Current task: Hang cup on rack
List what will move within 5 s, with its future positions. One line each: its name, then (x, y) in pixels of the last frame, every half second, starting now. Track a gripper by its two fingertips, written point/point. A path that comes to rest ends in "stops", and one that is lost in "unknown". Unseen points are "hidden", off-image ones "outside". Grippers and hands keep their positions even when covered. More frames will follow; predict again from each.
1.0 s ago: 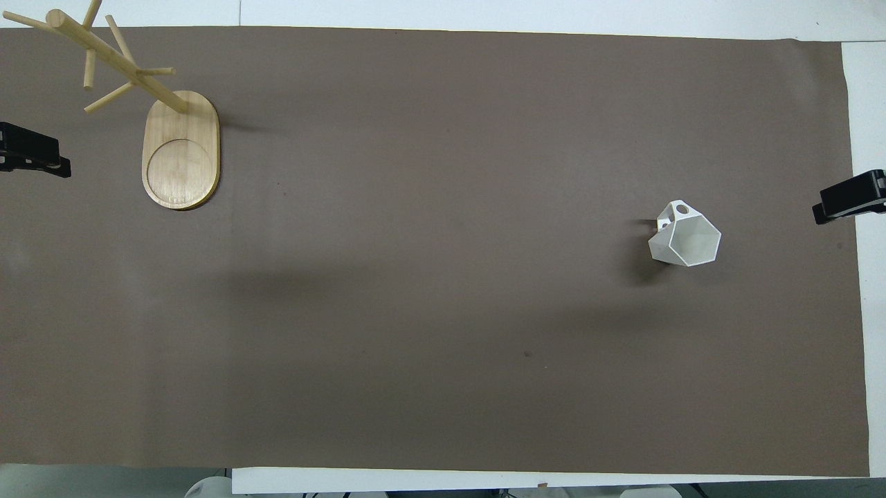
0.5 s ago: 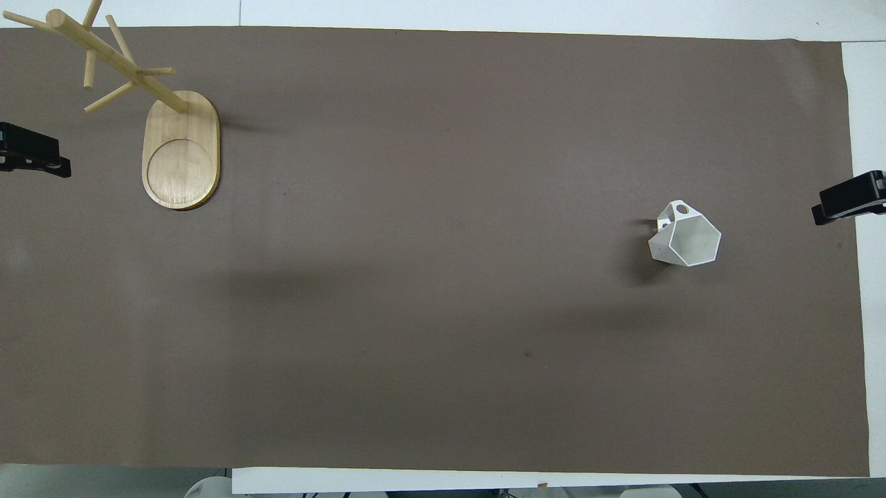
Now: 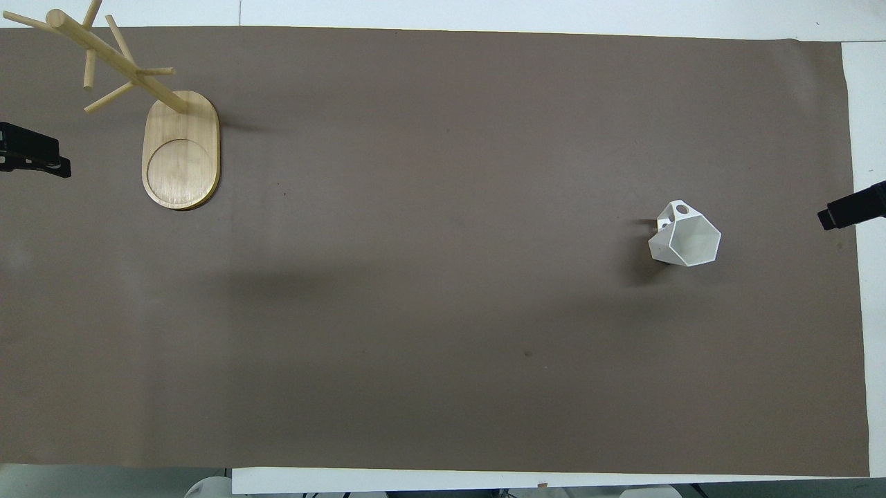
white hexagonal cup: (685, 235) (685, 235) (685, 235) (685, 235) (682, 233) (680, 232) (678, 234) (670, 232) (620, 211) (473, 174) (381, 187)
robot's left gripper: (59, 168)/outside (59, 168)/outside (59, 168)/outside (59, 168)/outside (59, 168)/outside (59, 168)/outside (59, 168)/outside (66, 168)/outside (77, 169)/(2, 179) (143, 162)/(68, 170) (320, 159)/(255, 171)
robot's right gripper: outside/(840, 219) (861, 177)/(850, 225) (745, 208)/(751, 260) (701, 212)/(705, 260) (684, 208)/(689, 257) (673, 218)/(678, 267) (663, 222)/(670, 271) (652, 227)/(659, 274) (605, 194)/(611, 236) (455, 164)/(451, 206) (377, 178)/(365, 220)

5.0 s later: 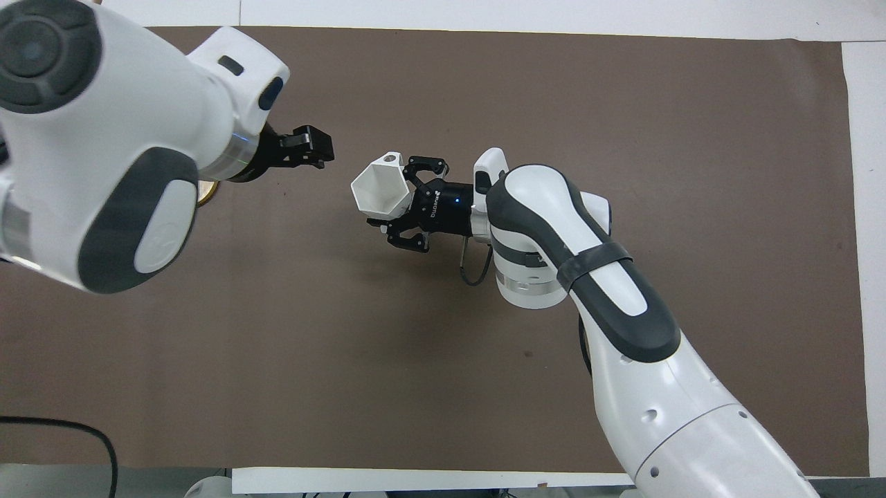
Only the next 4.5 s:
white hexagonal cup: (382, 187) (366, 193) (368, 187) (371, 182) (362, 170) (276, 114) (209, 96) (181, 93) stops
robot's left gripper: (312, 159)/(245, 171) (346, 172)/(287, 184) (351, 203)/(308, 212) (347, 189)/(343, 190) (341, 182)/(339, 183) (245, 122)/(243, 124) (184, 119)/(183, 121) (162, 118)/(161, 120) (143, 110)/(124, 143) (107, 164)/(46, 185)
robot's right gripper: (380, 177)/(368, 219) (364, 183)/(351, 225) (366, 176)/(353, 219) (370, 172)/(356, 214) (397, 156)/(376, 211) (533, 165)/(512, 214) (626, 121)/(607, 175) (722, 111)/(690, 156) (811, 130)/(758, 160) (885, 199)/(809, 200)

